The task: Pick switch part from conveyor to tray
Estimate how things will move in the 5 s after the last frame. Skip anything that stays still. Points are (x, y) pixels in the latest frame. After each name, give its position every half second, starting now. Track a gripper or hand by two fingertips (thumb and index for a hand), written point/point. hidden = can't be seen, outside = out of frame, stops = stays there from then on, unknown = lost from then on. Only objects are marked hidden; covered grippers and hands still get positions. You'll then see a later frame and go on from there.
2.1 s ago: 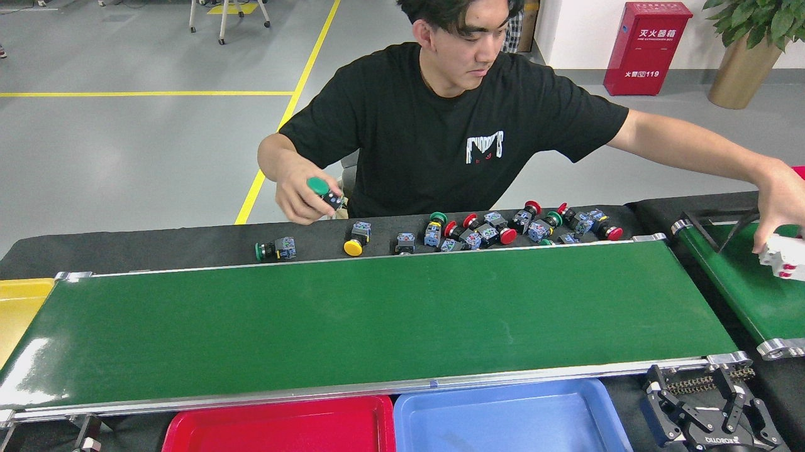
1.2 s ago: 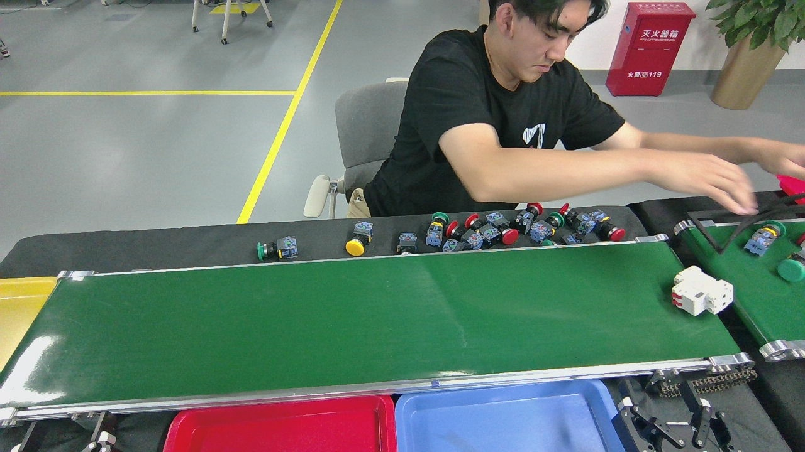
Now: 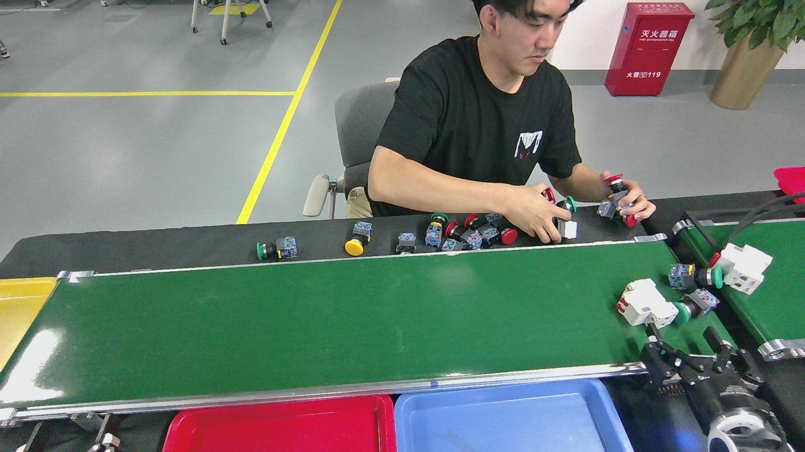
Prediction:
white circuit breaker: (646, 305) (623, 307) (595, 303) (557, 344) (552, 427) hidden hidden hidden hidden hidden hidden
white circuit breaker: (741, 267) (718, 280) (697, 294) (670, 295) (641, 294) (617, 296) (595, 300) (574, 298) (555, 292) (537, 286) (514, 287)
green push button switch: (693, 305) (671, 307) (633, 292) (603, 294) (576, 293) (550, 295) (528, 297) (507, 299) (487, 291) (468, 278) (428, 309)
green push button switch: (694, 277) (666, 280) (639, 278) (612, 279) (584, 278) (560, 280) (539, 282) (519, 284) (498, 276) (477, 265) (454, 261)
green push button switch: (561, 229) (774, 203) (801, 274) (769, 288) (711, 316) (681, 329) (657, 335) (636, 338) (614, 341) (592, 343) (567, 345)
green push button switch: (558, 210) (761, 176) (789, 252) (759, 266) (714, 289) (685, 306) (664, 313) (644, 316) (623, 320) (602, 323) (578, 324)
red push button switch: (543, 203) (743, 172) (758, 239) (738, 254) (710, 268) (636, 257) (608, 257) (590, 258) (572, 260) (554, 262) (532, 262)
red push button switch: (618, 215) (758, 149) hidden hidden (757, 262) (691, 277) (652, 282) (633, 285) (613, 288) (594, 291) (572, 293)
red push button switch: (619, 192) (754, 129) (797, 187) (798, 242) (756, 240) (732, 252) (696, 270) (682, 285) (665, 292) (647, 296) (624, 297)
green push button switch: (435, 230) (435, 230) (435, 230) (436, 230) (465, 231) (489, 231) (536, 207) (682, 154) (757, 185) (759, 248) (734, 268)
yellow push button switch: (450, 247) (450, 247) (450, 247) (450, 247) (438, 245) (457, 239) (460, 233) (573, 178) (700, 201) (778, 252) (763, 246)
red push button switch: (463, 235) (463, 235) (463, 235) (463, 235) (470, 233) (484, 231) (525, 203) (672, 152) (769, 184) (803, 244) hidden
red push button switch: (482, 230) (482, 230) (482, 230) (482, 230) (484, 226) (495, 224) (534, 201) (679, 146) hidden hidden hidden
red push button switch: (499, 227) (499, 227) (499, 227) (499, 227) (503, 225) (515, 224) (548, 207) (688, 158) hidden hidden hidden
green push button switch: (275, 250) (275, 250) (275, 250) (275, 250) (271, 251) (270, 251) (273, 250) (275, 250) (280, 249) (285, 247) (299, 245)
human hand on the left: (553, 192)/(572, 217) (731, 161)/(778, 187) (773, 178)/(802, 198) (374, 204)/(356, 224) (448, 227)/(429, 247) (463, 229)/(458, 248) (471, 222)/(461, 241) (574, 167)/(576, 189) (704, 168)/(714, 187) (659, 203)/(663, 214) (307, 212)/(290, 223)
human hand on the right: (605, 176)/(620, 205) (740, 110)/(760, 132) (792, 172)/(804, 181) (457, 206)/(488, 242) (460, 216)/(486, 243) (478, 216)/(502, 243) (515, 190)/(543, 219) (656, 138)/(692, 164) outside outside (488, 183)/(509, 203)
robot's left gripper: (51, 426)/(114, 418) (51, 425)/(114, 417) (51, 423)/(114, 415) (48, 427)/(111, 419) (20, 433)/(90, 421) (33, 442)/(100, 435) (32, 442)/(99, 435) (35, 440)/(102, 434) (40, 431)/(106, 425) (43, 419)/(108, 416) (42, 424)/(107, 420)
robot's right gripper: (703, 330)/(648, 327) (657, 319)/(607, 320) (582, 294)/(579, 294) (553, 337)/(533, 354) (571, 355)/(536, 384) (609, 356)/(559, 360) (574, 320)/(525, 327) (544, 309)/(497, 315) (528, 287)/(483, 291) (477, 282)/(476, 282) (438, 290)/(437, 290)

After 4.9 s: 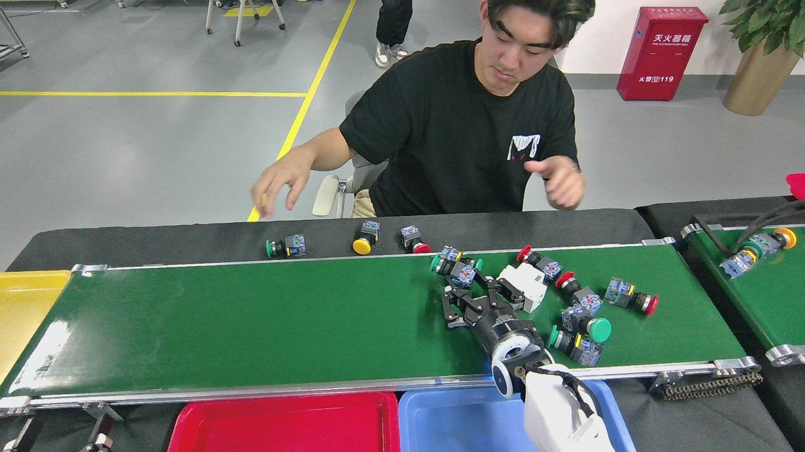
white circuit breaker: (521, 286) (490, 288) (464, 289) (438, 290) (415, 292) (392, 293) (368, 294) (342, 297) (309, 300) (289, 301) (268, 301)
green push button switch: (455, 271) (341, 431) hidden hidden hidden hidden hidden hidden hidden hidden hidden
green push button switch: (460, 260) (431, 264) (406, 265) (381, 267) (359, 269) (337, 270) (314, 272) (288, 274) (256, 279) (236, 279) (216, 280)
green push button switch: (575, 345) (541, 345) (518, 349) (506, 356) (475, 350) (442, 332) (425, 325) hidden hidden hidden hidden
green push button switch: (585, 324) (553, 324) (529, 326) (518, 331) (488, 328) (450, 316) (424, 317) (394, 321) (360, 323) (338, 325) (318, 325)
red push button switch: (538, 262) (510, 262) (485, 264) (460, 265) (438, 266) (416, 268) (393, 269) (367, 271) (335, 274) (314, 275) (296, 276)
red push button switch: (579, 293) (548, 293) (521, 294) (496, 295) (472, 296) (450, 293) (425, 293) (399, 294) (366, 297) (344, 298) (325, 299)
red push button switch: (631, 298) (599, 296) (574, 297) (547, 298) (524, 299) (501, 302) (478, 303) (450, 305) (417, 307) (396, 308) (375, 309)
green push button switch: (742, 260) (706, 296) (678, 297) (650, 296) (627, 299) (603, 302) (578, 303) (550, 304) (516, 303) (494, 305) (472, 299)
yellow push button switch: (771, 242) (737, 257) (697, 279) (667, 303) (642, 305) (621, 307) (597, 309) (569, 309) (536, 307) (515, 309) (493, 309)
red push button switch: hidden (774, 230) (749, 246) (717, 284) (668, 303) (646, 305) (622, 307) (594, 308) (560, 307) (539, 309) (513, 300)
red push button switch: hidden (788, 246) (758, 255) (728, 271) (687, 296) (665, 299) (641, 300) (614, 301) (580, 299) (559, 301) (541, 302)
red push button switch: hidden (801, 265) (767, 265) (746, 252) (735, 266) (701, 290) (669, 304) (641, 305) (607, 302) (587, 305) (566, 307)
yellow push button switch: (366, 237) (378, 238) (561, 211) (795, 196) (774, 243) (738, 277) (694, 307) (667, 312) (631, 308) (611, 311) (590, 314)
red push button switch: (414, 240) (376, 229) (555, 208) (792, 203) (783, 254) (752, 250) (720, 263) (673, 282) (636, 283) (616, 286) (596, 289)
green push button switch: (286, 247) (349, 236) (454, 223) (469, 207) (503, 176) hidden (785, 241) (741, 246) (702, 259) (671, 288) (651, 290)
human hand on the left: (289, 208)/(269, 216) (367, 222)/(360, 244) (464, 213)/(468, 229) (479, 195)/(482, 211) (503, 176)/(500, 191) (451, 195)/(445, 206) (410, 211)/(407, 220) outside outside (395, 213)/(390, 221) (392, 215)/(387, 222)
human hand on the right: (526, 166)/(550, 188) (368, 237)/(383, 251) (552, 203)/(563, 214) (727, 180)/(734, 181) (566, 161)/(570, 196) (737, 181)/(744, 184) (546, 147)/(551, 161) outside outside (410, 212)/(418, 220) (407, 213)/(414, 221)
robot's left gripper: (42, 423)/(108, 420) (41, 425)/(106, 421) (39, 426)/(105, 422) (41, 427)/(107, 424) (42, 427)/(107, 424) (42, 427)/(107, 424) (42, 427)/(107, 424) (137, 366)/(193, 376) (245, 315)/(294, 325) (245, 317)/(294, 326) (244, 310)/(292, 317)
robot's right gripper: (454, 278)/(453, 278) (381, 374)/(348, 428) (528, 350)/(475, 361) (554, 369)/(499, 372) (513, 342)/(461, 349) (460, 337)/(457, 338) (404, 345)/(374, 365) (411, 361)/(364, 398) (548, 347)/(492, 348) (549, 326)/(496, 325) (532, 304)/(496, 304)

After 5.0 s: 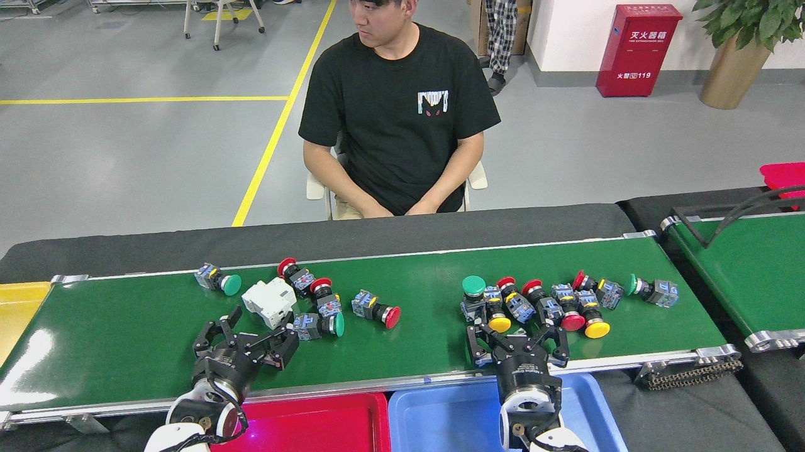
white circuit breaker: (269, 301) (252, 299) (240, 291) (254, 308) (308, 318) (416, 374) (470, 439) (471, 446) hidden hidden hidden
green push button switch: (218, 280) (195, 281) (167, 285) (144, 288) (119, 290) (93, 294) (69, 296) (54, 292) (12, 309) (34, 286) (4, 311)
green push button switch: (318, 325) (310, 323) (282, 323) (295, 336) (281, 343) (254, 346) (228, 349) (207, 349) (181, 350) (182, 336) (132, 350)
red push button switch: (297, 276) (276, 276) (267, 271) (253, 270) (233, 272) (209, 275) (185, 277) (170, 276) (148, 277) (159, 263) (109, 277)
red push button switch: (326, 299) (309, 296) (290, 295) (301, 301) (295, 305) (271, 308) (246, 310) (228, 309) (203, 311) (207, 299) (159, 311)
red push button switch: (376, 309) (351, 310) (324, 313) (329, 325) (314, 331) (288, 334) (260, 337) (241, 337) (216, 339) (217, 325) (169, 334)
green push button switch: (473, 299) (451, 301) (398, 334) (373, 336) (346, 339) (320, 342) (294, 344) (274, 344) (247, 346) (246, 334) (201, 345)
yellow push button switch: (494, 309) (477, 308) (416, 323) hidden hidden hidden hidden hidden hidden hidden hidden
red push button switch: (514, 300) (491, 299) (422, 313) (336, 412) (302, 451) (302, 451) (302, 451) (306, 449) (307, 448) (325, 440) (307, 443)
red push button switch: (542, 303) (525, 300) (497, 303) (473, 305) (448, 308) (424, 310) (399, 312) (381, 315) (354, 316) (341, 298) (285, 307)
red push button switch: (567, 306) (548, 309) (519, 310) (495, 313) (471, 315) (446, 318) (420, 320) (401, 322) (374, 324) (363, 302) (309, 308)
yellow push button switch: (591, 314) (571, 316) (543, 318) (519, 320) (494, 322) (469, 325) (443, 327) (424, 330) (396, 331) (380, 316) (312, 355)
red push button switch: (597, 289) (575, 290) (548, 291) (526, 293) (502, 295) (478, 298) (453, 300) (436, 302) (412, 303) (407, 290) (362, 297)
green push button switch: (653, 290) (629, 293) (602, 293) (580, 294) (556, 297) (532, 299) (508, 301) (491, 303) (466, 306) (463, 308) (418, 308)
human hand on the left: (392, 215)/(387, 222) (392, 215)/(387, 222) (389, 216)/(384, 223) (389, 216)/(384, 223) (388, 216)/(383, 223) (387, 216)/(382, 223) (387, 216)/(382, 223) (393, 215)/(388, 222) (394, 215)/(389, 222) (419, 216)/(414, 223) (398, 215)/(393, 222)
human hand on the right: (406, 213)/(414, 221) (410, 213)/(418, 221) (406, 213)/(414, 221) (406, 213)/(414, 221) (405, 213)/(412, 221) (404, 213)/(411, 221) (404, 213)/(411, 221) (409, 213)/(416, 221) (410, 213)/(418, 221) (436, 213)/(443, 221) (414, 212)/(422, 220)
robot's left gripper: (244, 310)/(292, 317) (236, 303)/(283, 307) (244, 302)/(247, 302) (259, 333)/(261, 333) (280, 324)/(283, 325) (431, 380)/(438, 386) (415, 400)/(461, 444) (80, 422)/(147, 414) (119, 397)/(179, 395) (155, 343)/(208, 346) (116, 356)/(170, 353)
robot's right gripper: (537, 307)/(492, 306) (484, 301)/(483, 301) (414, 324)/(403, 331) (374, 369)/(337, 421) (599, 353)/(545, 354) (585, 347)/(531, 348) (637, 335)/(579, 334) (486, 323)/(439, 344) (419, 316)/(375, 340) (377, 314)/(376, 315) (333, 345)/(298, 390)

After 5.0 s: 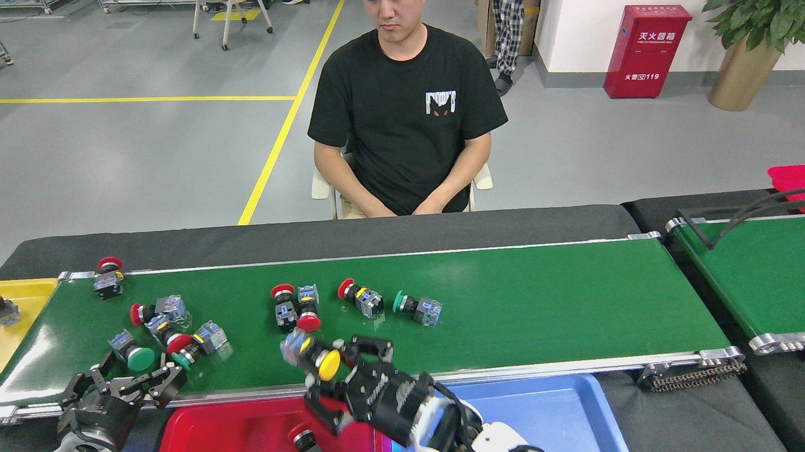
green push button switch: (131, 350) (111, 350) (162, 408) hidden hidden hidden hidden hidden hidden hidden hidden
red push button switch: (108, 277) (87, 280) (53, 291) (32, 294) (11, 312) hidden hidden hidden hidden hidden hidden
red push button switch: (159, 311) (133, 310) (93, 321) (64, 325) (39, 328) (14, 330) (1, 326) hidden hidden hidden hidden
red push button switch: (169, 334) (144, 332) (120, 336) (92, 340) (65, 344) (38, 348) (12, 351) (0, 334) (0, 325) stops
green push button switch: (200, 345) (184, 339) (182, 345) (151, 350) (124, 354) (96, 358) (69, 359) (80, 357) (171, 442) hidden hidden
red push button switch: (307, 443) (322, 431) (313, 438) stops
red push button switch: (284, 308) (262, 310) (223, 320) (196, 323) (170, 326) (143, 329) (118, 326) (107, 321) (82, 325) (55, 329) (30, 333)
red push button switch: (308, 308) (284, 310) (247, 320) (220, 323) (194, 326) (167, 330) (138, 334) (132, 332) (116, 333) (88, 335) (63, 339)
red push button switch: (361, 298) (337, 300) (303, 307) (277, 310) (252, 314) (226, 317) (198, 320) (174, 323) (150, 324) (122, 328) (98, 332)
green push button switch: (418, 308) (394, 309) (359, 316) (332, 320) (307, 323) (281, 326) (252, 329) (228, 331) (202, 334) (175, 338) (150, 340)
human hand on the left: (398, 215)/(392, 222) (393, 215)/(388, 222) (383, 216)/(378, 223) stops
human hand on the right: (414, 212)/(421, 220) (410, 212)/(417, 220) (398, 213)/(405, 221) stops
robot's left gripper: (115, 356)/(169, 352) (114, 348)/(119, 346) (178, 409)/(186, 411) (192, 448)/outside outside (49, 388)/(110, 380) (58, 363)/(102, 352) (92, 359)/(97, 358) (153, 451)/outside outside (103, 405)/(163, 403)
robot's right gripper: (333, 348)/(297, 395) (405, 325)/(367, 365) (643, 349)/(587, 350) (654, 353)/(596, 352) (625, 363)/(569, 369) (621, 357)/(566, 363) (618, 360)/(563, 367) stops

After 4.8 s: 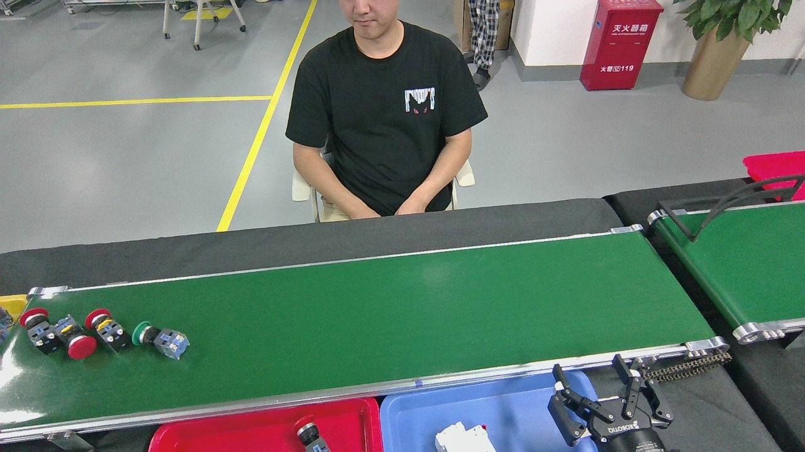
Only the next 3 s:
red push button switch: (313, 438) (311, 438) (311, 438) (311, 438) (311, 438) (311, 438) (340, 438)
red push button switch: (40, 331) (15, 335) (2, 330) hidden hidden hidden hidden
red push button switch: (74, 338) (46, 341) (18, 346) hidden hidden hidden (6, 336)
red push button switch: (108, 330) (81, 334) (53, 337) (25, 339) (5, 343) (0, 327) (11, 301)
green push button switch: (161, 339) (134, 343) (104, 346) (94, 346) (152, 400) (263, 437) (303, 436)
robot's left gripper: outside/(103, 449) (118, 371)/(177, 367) (78, 351)/(135, 340) (100, 342)/(103, 341) (149, 424)/(201, 438) (106, 441)/(164, 447) outside/(81, 444)
robot's right gripper: (615, 359)/(560, 368) (616, 359)/(561, 368) (615, 361)/(560, 370) (615, 361)/(559, 371) (614, 360)/(559, 370) (631, 334)/(573, 342) (640, 341)/(582, 346)

